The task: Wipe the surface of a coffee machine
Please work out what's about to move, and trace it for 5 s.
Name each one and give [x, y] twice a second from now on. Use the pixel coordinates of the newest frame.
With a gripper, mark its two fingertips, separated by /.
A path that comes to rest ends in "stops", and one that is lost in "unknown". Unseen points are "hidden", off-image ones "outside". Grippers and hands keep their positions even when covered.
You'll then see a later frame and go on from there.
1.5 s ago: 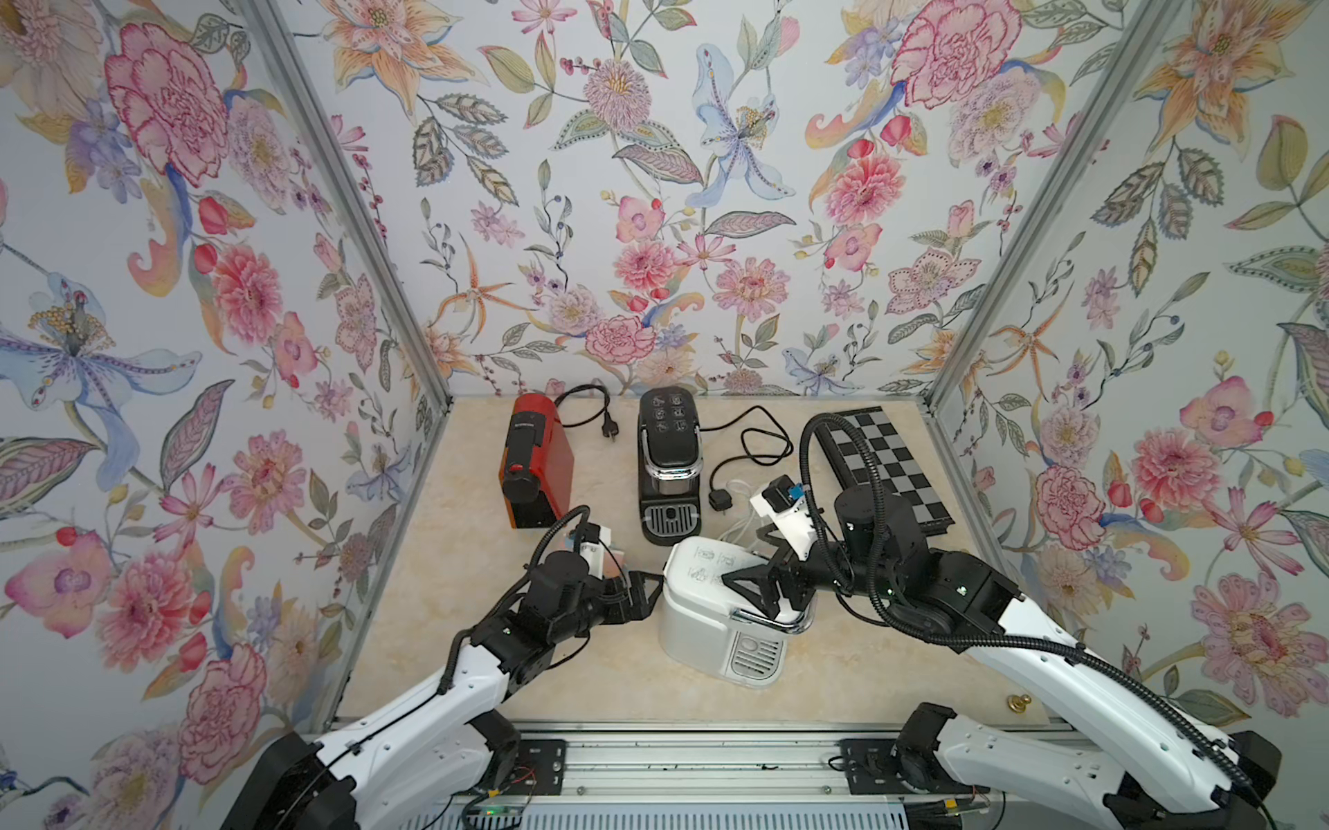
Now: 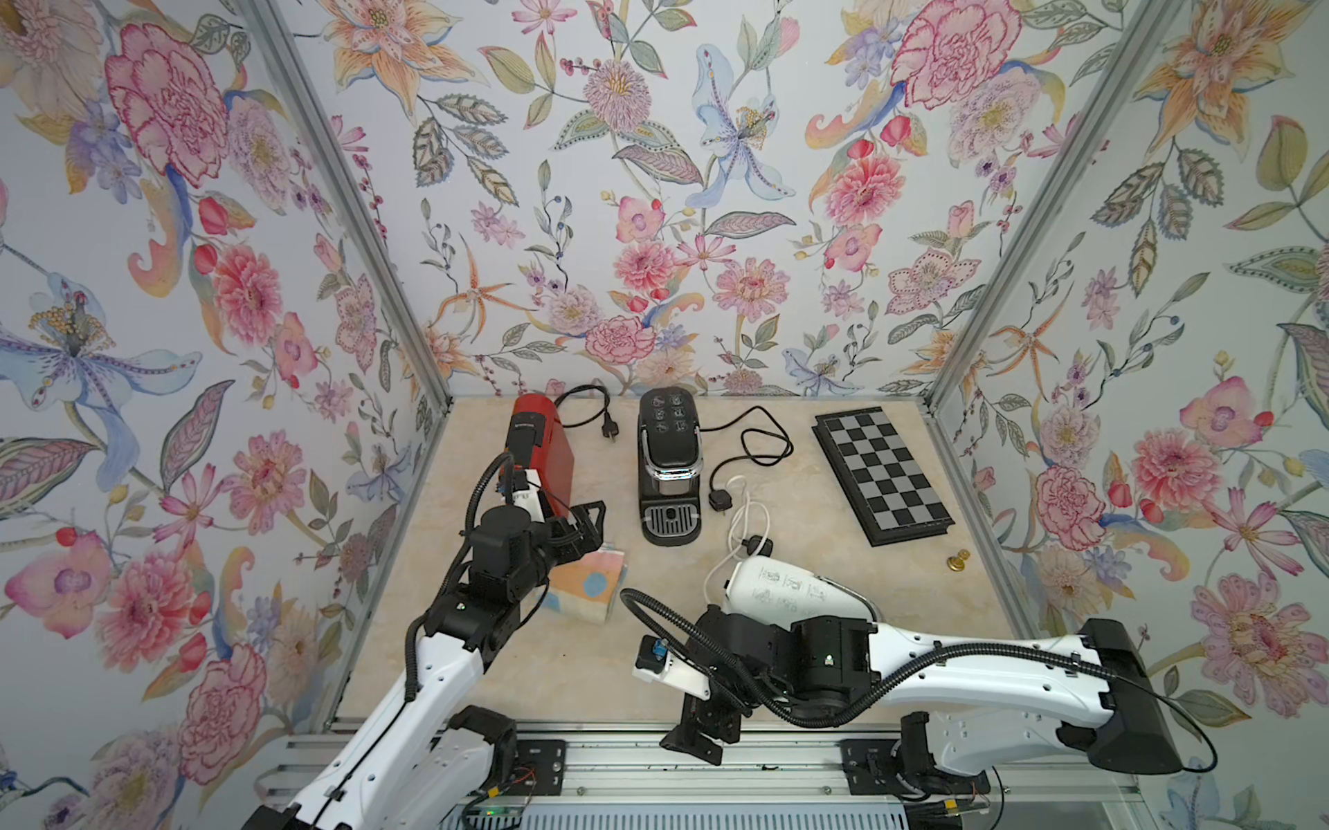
white coffee machine: [793, 614] [804, 599] [814, 583] [830, 558] [845, 533] [851, 523] [850, 517] [848, 502] stops
robot's left gripper: [559, 519]/[603, 505] [537, 516]/[583, 500] [533, 518]/[580, 502] [528, 520]/[575, 503] [528, 519]/[574, 503] [533, 516]/[579, 500] [535, 520]/[580, 504] [542, 517]/[586, 502] [556, 504]/[598, 490] [568, 454]/[608, 440] [570, 432]/[611, 418]
robot's right gripper: [664, 745]/[676, 672] [694, 753]/[711, 688] [703, 699]/[730, 649] [712, 623]/[749, 593] [707, 601]/[742, 573] [735, 616]/[775, 591] [748, 618]/[790, 599] [732, 575]/[772, 560] [694, 522]/[732, 507] [694, 500]/[737, 482] [686, 476]/[734, 451]

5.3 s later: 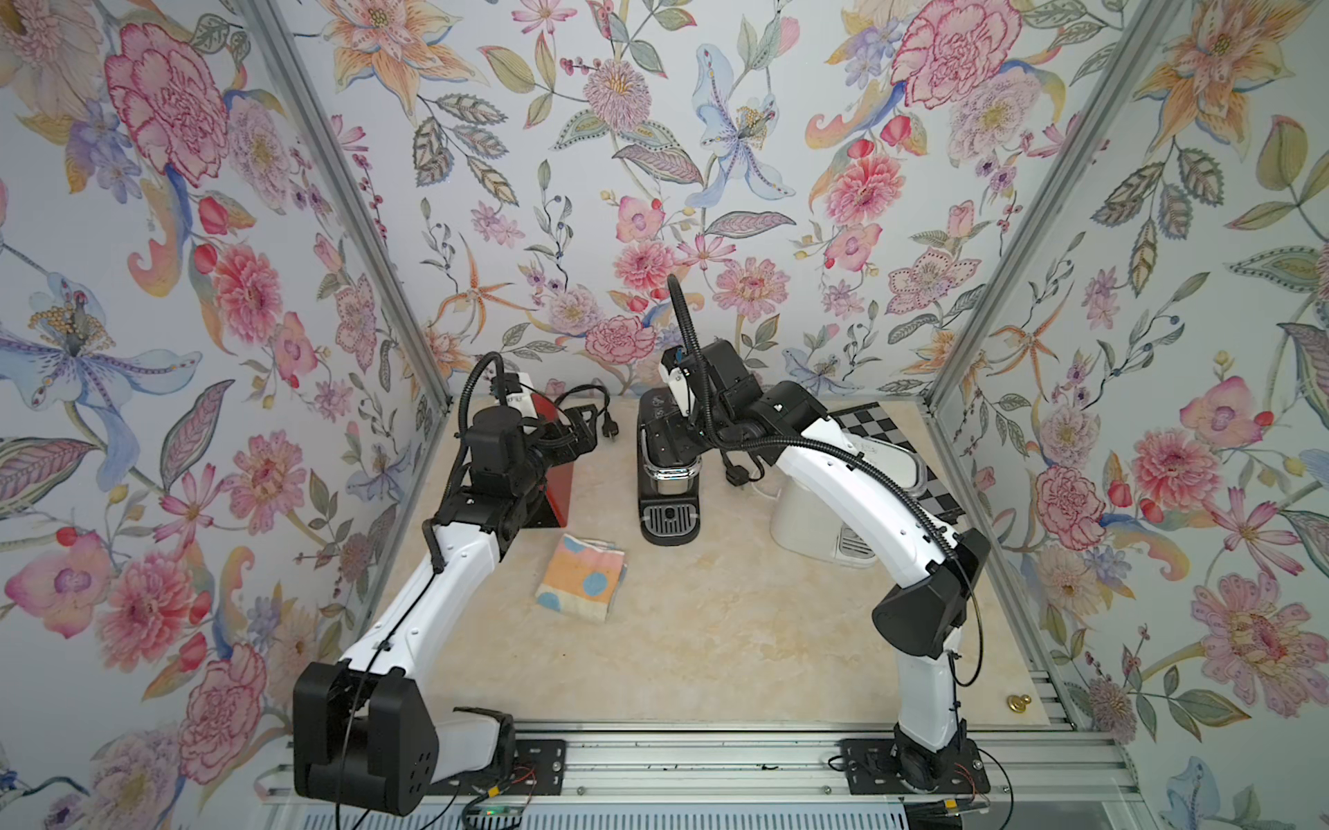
black coffee machine: [669, 465] [669, 465] [669, 465] [669, 465] [669, 465] [669, 465] [669, 465] [670, 469] [673, 479] [682, 509] [674, 537]
robot's left gripper: [548, 423]/[592, 407] [533, 433]/[580, 417] [534, 441]/[580, 425] [536, 442]/[582, 426] [573, 423]/[617, 412] [599, 402]/[637, 389] [615, 387]/[649, 374] [635, 395]/[665, 383] [646, 413]/[675, 403] [644, 448]/[675, 442] [648, 464]/[680, 459]
robot's right gripper: [651, 439]/[700, 418] [643, 440]/[695, 423] [640, 437]/[693, 423] [641, 432]/[695, 421] [651, 425]/[705, 414] [694, 376]/[739, 378] [671, 379]/[701, 389] [657, 389]/[682, 401] [661, 410]/[690, 419] [662, 452]/[698, 456] [668, 481]/[708, 483]

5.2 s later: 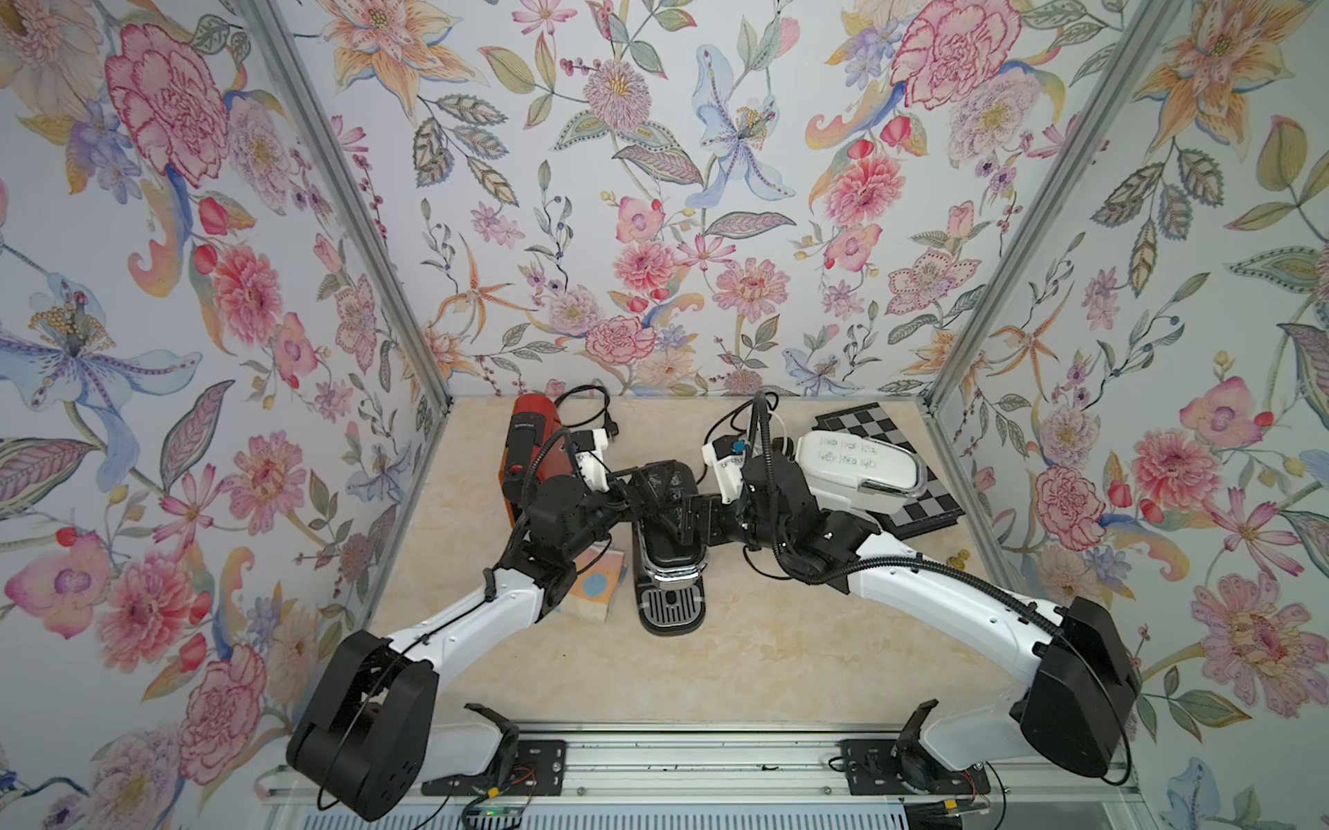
black coffee machine: [667, 548] [658, 566] [667, 569] [686, 574] [705, 579] stops
robot's left gripper: [642, 470]/[675, 465] [640, 486]/[673, 483] [644, 509]/[675, 505] [644, 525]/[675, 519] [655, 542]/[686, 537] [652, 559]/[684, 552] [609, 544]/[646, 531] [562, 560]/[609, 541] [556, 577]/[604, 560] [562, 576]/[612, 565] [565, 598]/[611, 591]
robot's right gripper: [654, 515]/[695, 510] [653, 550]/[693, 541] [669, 560]/[707, 552] [692, 534]/[728, 531] [690, 509]/[724, 507] [689, 512]/[722, 510] [700, 537]/[734, 534] [689, 556]/[725, 551] [705, 557]/[741, 554] [746, 551]/[782, 551] [768, 555]/[805, 554]

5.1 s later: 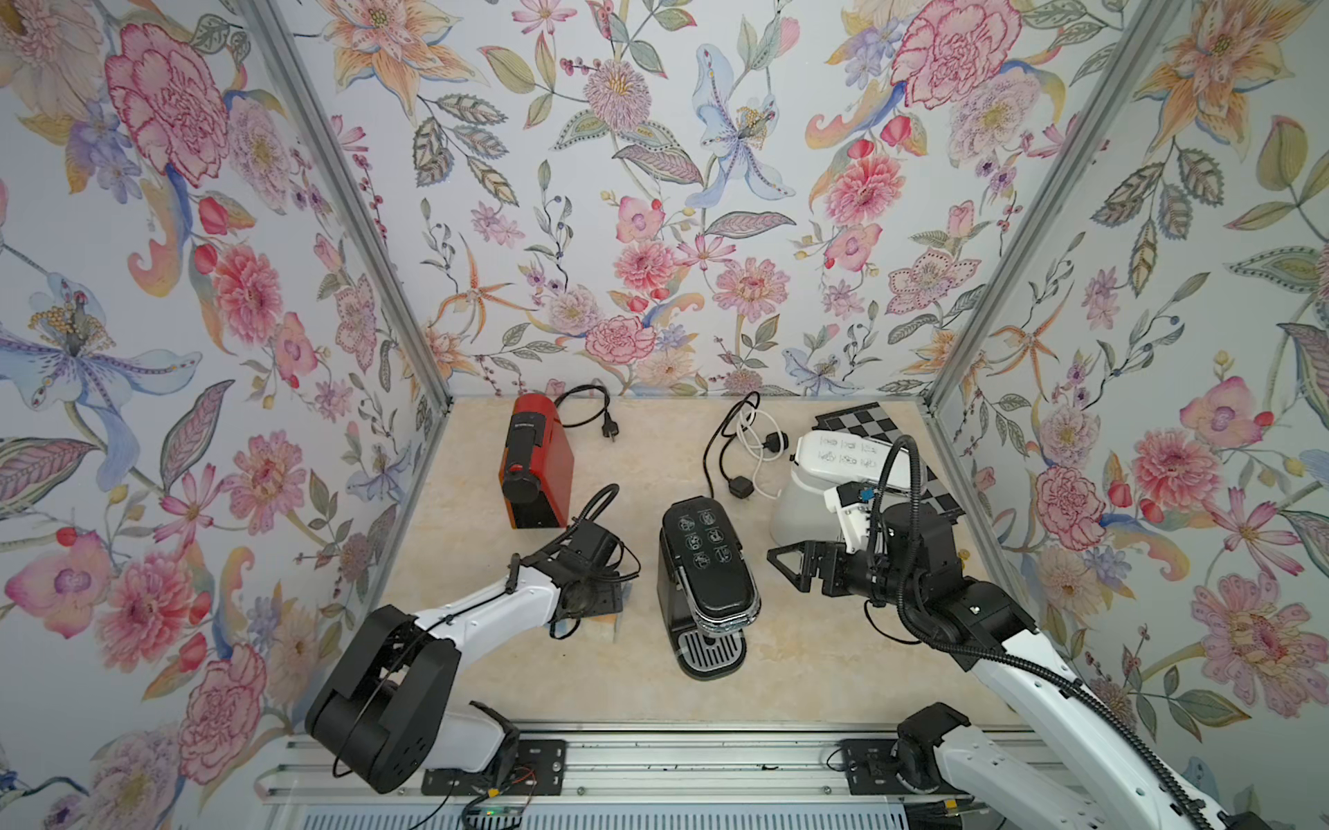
pastel patterned cloth: [592, 598] [600, 604] [610, 555] [642, 535] [651, 550] [658, 568] [664, 581] [661, 569] [703, 630] [712, 641] [704, 629]
robot's left gripper: [571, 603]/[614, 597] [603, 606]/[608, 604] [610, 549]/[616, 550] [641, 535]/[646, 537] [654, 540]/[659, 541] [674, 586]/[679, 589] [665, 581]/[670, 583] [668, 568]/[673, 570] [711, 626]/[717, 630] stops
robot's right gripper: [769, 554]/[806, 554] [769, 558]/[804, 556] [747, 530]/[782, 526] [735, 527]/[770, 522] [714, 545]/[750, 536] [708, 544]/[743, 534] [706, 545]/[741, 534] [706, 541]/[741, 531] stops

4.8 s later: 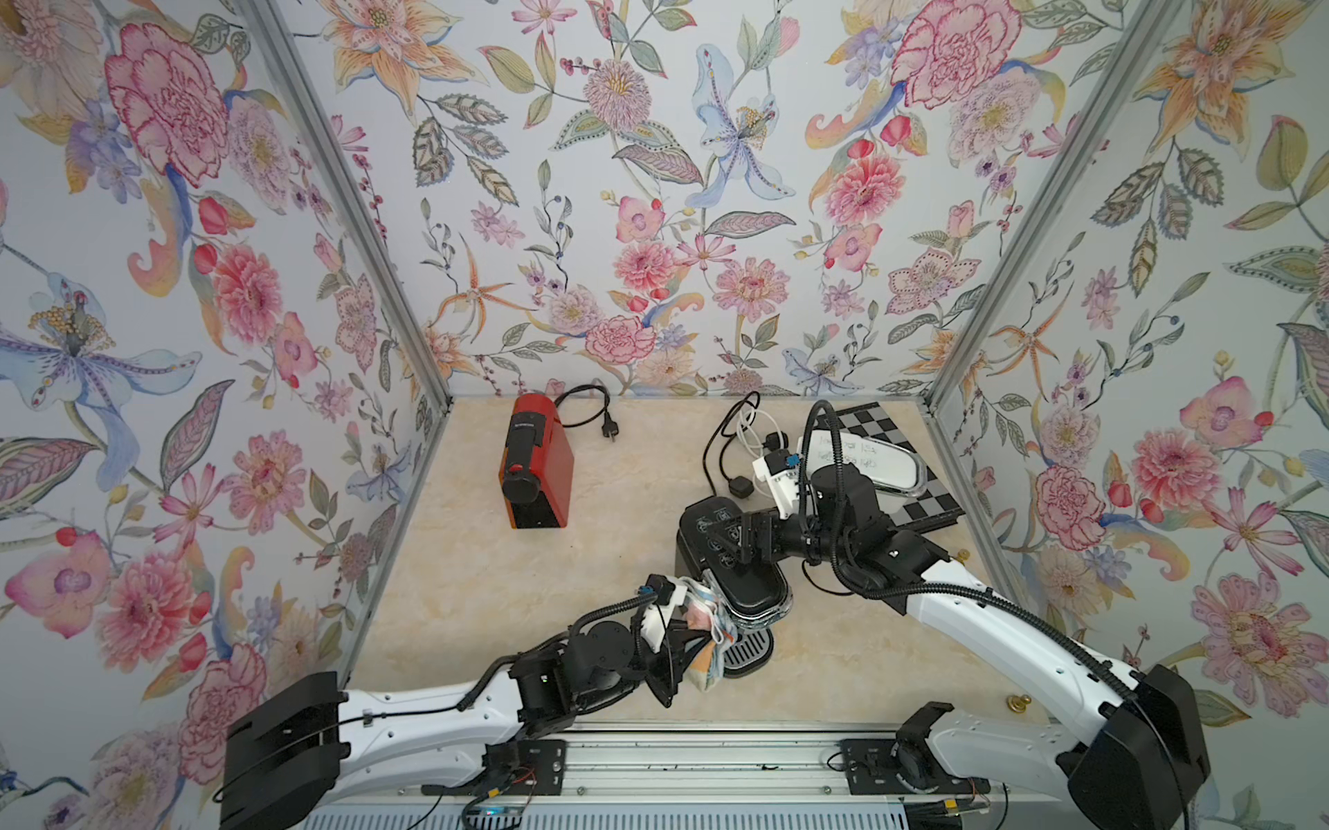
pastel patterned cloth: [704, 631] [704, 627] [660, 575] [660, 583] [660, 591] [660, 590] [660, 575] [658, 573] [669, 599] [689, 632] [710, 665]
robot's left gripper: [706, 626]/[711, 631] [708, 618]/[714, 623] [658, 575]/[664, 578] [668, 578]/[673, 580] [668, 603]/[674, 604] [673, 587]/[678, 587] [673, 562]/[679, 563] [668, 575]/[674, 574] [675, 603]/[680, 602] [702, 650]/[708, 649] [711, 678]/[717, 678]

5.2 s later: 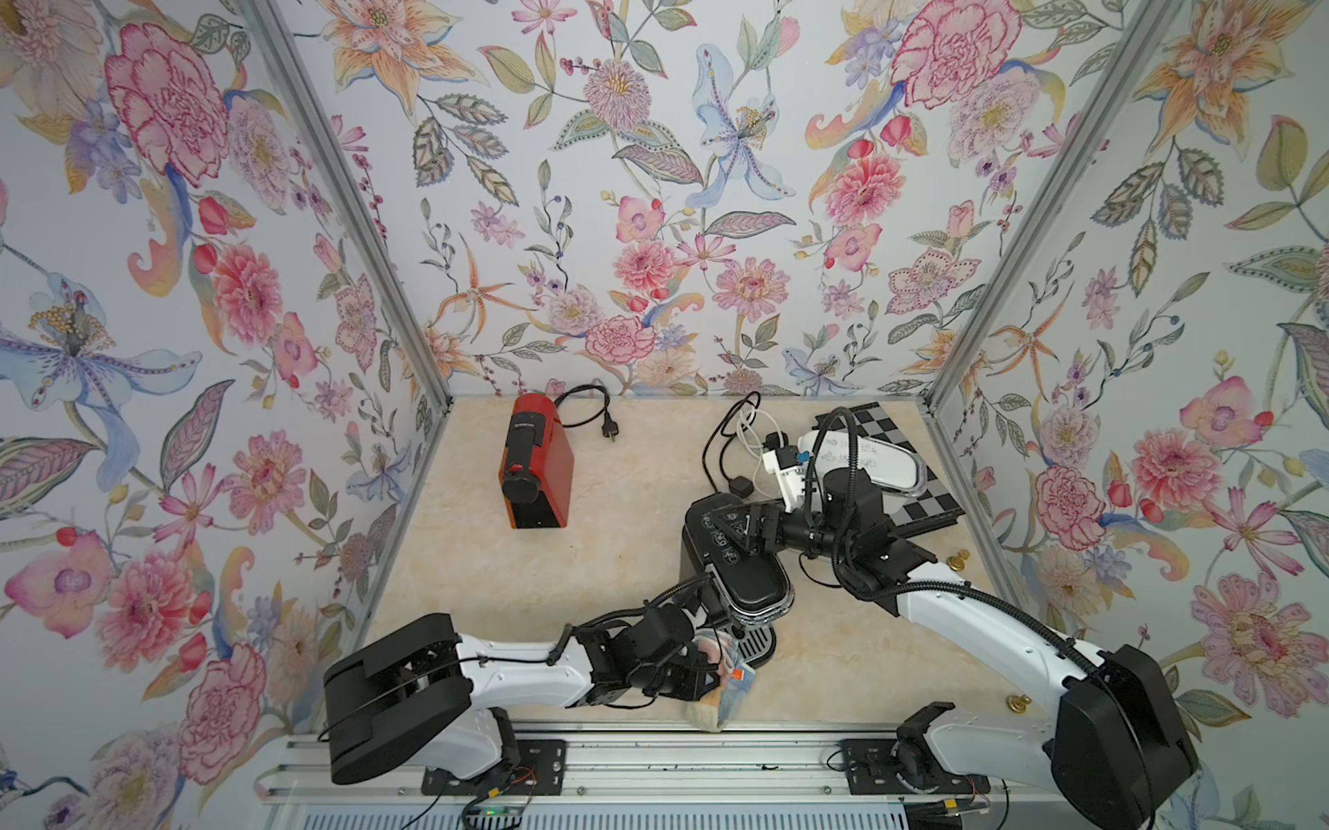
pastel patterned cloth: [718, 679] [684, 612] [654, 559] [651, 565] [657, 575] [659, 566] [662, 535] [658, 551] [662, 534] [669, 510] [673, 508]
robot's left gripper: [711, 678]/[717, 678] [662, 616]/[668, 616] [657, 557]/[663, 557] [656, 566]/[662, 566] [664, 586]/[669, 586] [670, 561]/[675, 561] [675, 527]/[680, 527] [669, 567]/[675, 567] [672, 537]/[678, 537] [670, 504]/[676, 506] [673, 508]/[679, 511]
robot's right gripper: [710, 519]/[738, 514] [710, 519]/[737, 513] [708, 518]/[734, 513] [708, 518]/[734, 513] [707, 518]/[733, 513] [707, 517]/[733, 512] [707, 517]/[733, 513] [706, 516]/[732, 512] [706, 515]/[732, 510] [711, 511]/[739, 508] [730, 494]/[760, 482]

